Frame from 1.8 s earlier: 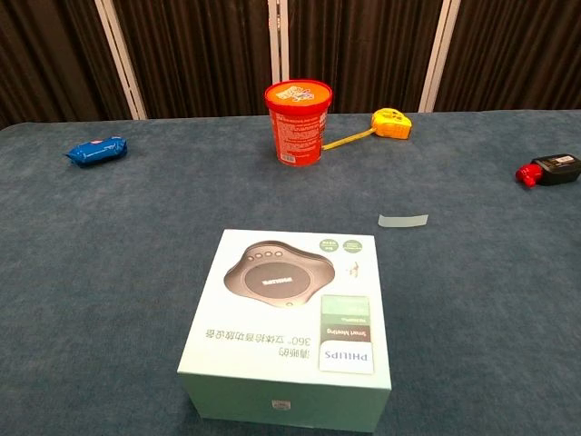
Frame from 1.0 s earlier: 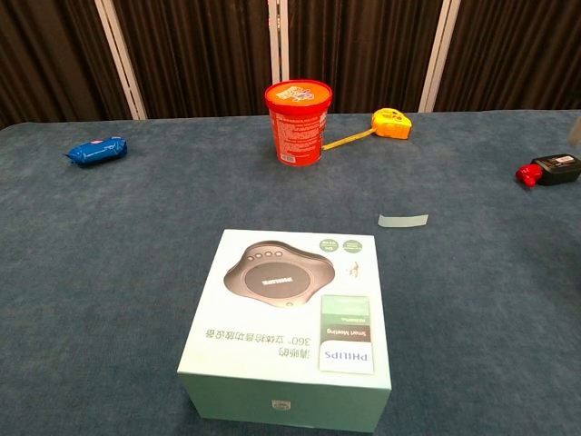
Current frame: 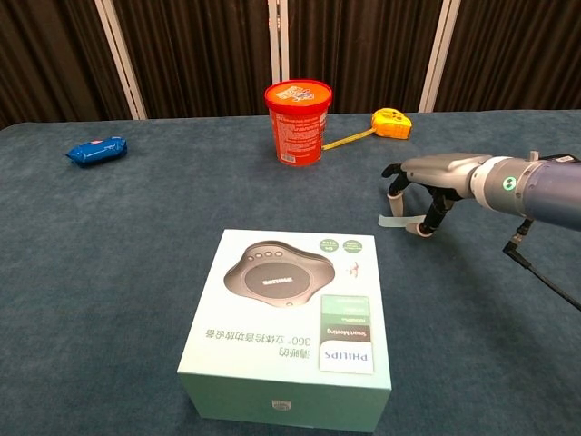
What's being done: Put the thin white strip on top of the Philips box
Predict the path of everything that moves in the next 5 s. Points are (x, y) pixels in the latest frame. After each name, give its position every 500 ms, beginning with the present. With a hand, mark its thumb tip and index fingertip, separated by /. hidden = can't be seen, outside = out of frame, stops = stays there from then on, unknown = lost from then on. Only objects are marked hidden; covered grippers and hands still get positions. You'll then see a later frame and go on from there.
thin white paper strip: (403, 221) (404, 217) (385, 184) (321, 209) (277, 237) (268, 255) stops
left robot hand: outside outside outside outside outside outside (49, 116)/(126, 94) (137, 135)/(202, 153) (222, 174)/(273, 216) (257, 210)/(300, 251) (264, 224)/(304, 267)
right robot hand: (408, 227)/(398, 215) (406, 215)/(403, 211) (388, 183)/(383, 179) (325, 205)/(320, 204) (299, 227)/(268, 215) (349, 204)/(276, 170) outside outside outside outside outside

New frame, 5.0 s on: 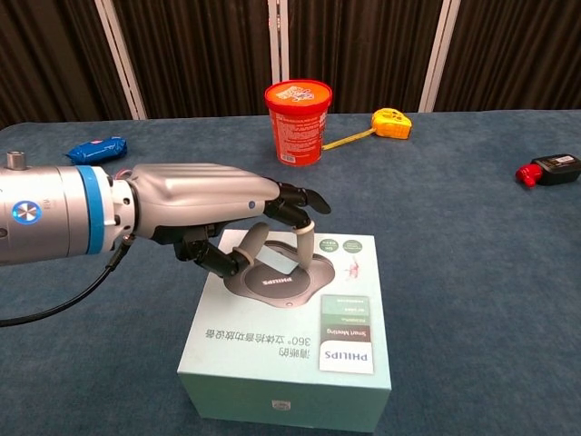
thin white paper strip: (268, 255) (269, 253) (273, 249) (278, 246) stops
left robot hand: (264, 224)/(304, 267) (259, 227)/(300, 266) (257, 225)/(299, 264) (258, 225)/(300, 266) (256, 234)/(299, 272) (254, 235)/(298, 273) (253, 229)/(296, 265) (257, 228)/(300, 264) (258, 236)/(300, 273) (263, 235)/(306, 272) (259, 229)/(303, 266)

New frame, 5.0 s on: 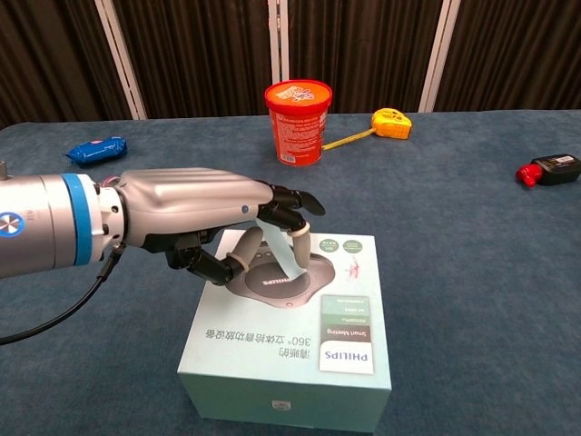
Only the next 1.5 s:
left robot hand: (259, 229)/(303, 266) (254, 227)/(299, 265) (204, 136)/(267, 142) outside

